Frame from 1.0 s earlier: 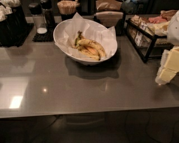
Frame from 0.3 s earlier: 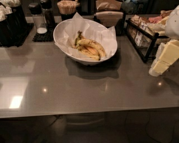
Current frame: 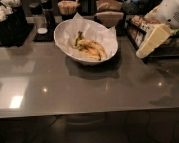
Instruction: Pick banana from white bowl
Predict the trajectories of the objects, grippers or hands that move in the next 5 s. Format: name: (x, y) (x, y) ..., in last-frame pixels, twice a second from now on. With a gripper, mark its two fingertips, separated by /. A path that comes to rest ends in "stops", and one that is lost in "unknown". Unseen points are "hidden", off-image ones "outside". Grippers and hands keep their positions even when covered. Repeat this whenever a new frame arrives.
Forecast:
robot gripper: (140, 56)/(138, 54) (139, 49)/(137, 47) (127, 47)/(125, 45) (114, 44)/(112, 42) (103, 44)/(102, 41) (103, 43)/(102, 40) (103, 39)/(102, 33) (97, 43)/(97, 35) (94, 46)/(94, 38) (91, 50)/(93, 41) (89, 53)/(91, 44)

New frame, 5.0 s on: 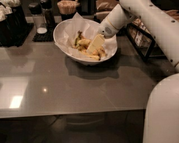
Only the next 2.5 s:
spotted yellow banana: (93, 46) (93, 46) (94, 47) (96, 45) (103, 37) (109, 30)
robot gripper: (89, 53)/(91, 44) (88, 54)/(91, 45) (90, 52)/(93, 45) (94, 48)/(95, 42) (102, 39)/(102, 34) (108, 32)/(108, 26)

